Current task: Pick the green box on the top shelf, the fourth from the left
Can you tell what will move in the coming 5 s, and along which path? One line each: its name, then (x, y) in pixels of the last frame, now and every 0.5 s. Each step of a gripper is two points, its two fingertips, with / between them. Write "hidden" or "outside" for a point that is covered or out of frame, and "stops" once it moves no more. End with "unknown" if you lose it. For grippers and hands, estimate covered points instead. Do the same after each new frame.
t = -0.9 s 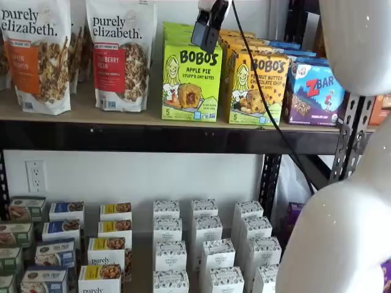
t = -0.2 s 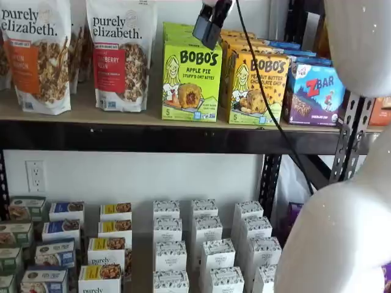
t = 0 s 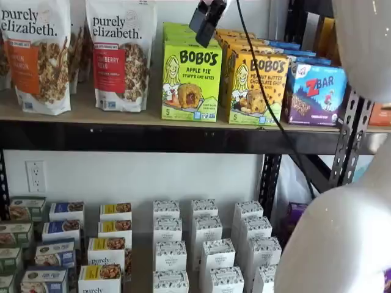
robot gripper: (202, 46)/(194, 31) (197, 48)/(192, 29) (200, 56)/(195, 35) (205, 63)/(200, 39) (209, 69)/(205, 43) (211, 74)/(206, 46) (209, 75)/(206, 46) (208, 74)/(206, 55) (208, 74)/(206, 60) (208, 73)/(206, 63) (207, 70)/(206, 61)

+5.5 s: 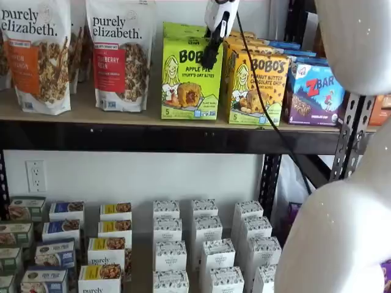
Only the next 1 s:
green Bobo's apple pie box: (192, 79) (197, 76) (210, 74)
robot gripper: (207, 68)/(205, 59) (213, 63)/(211, 55) (227, 59)/(224, 50)

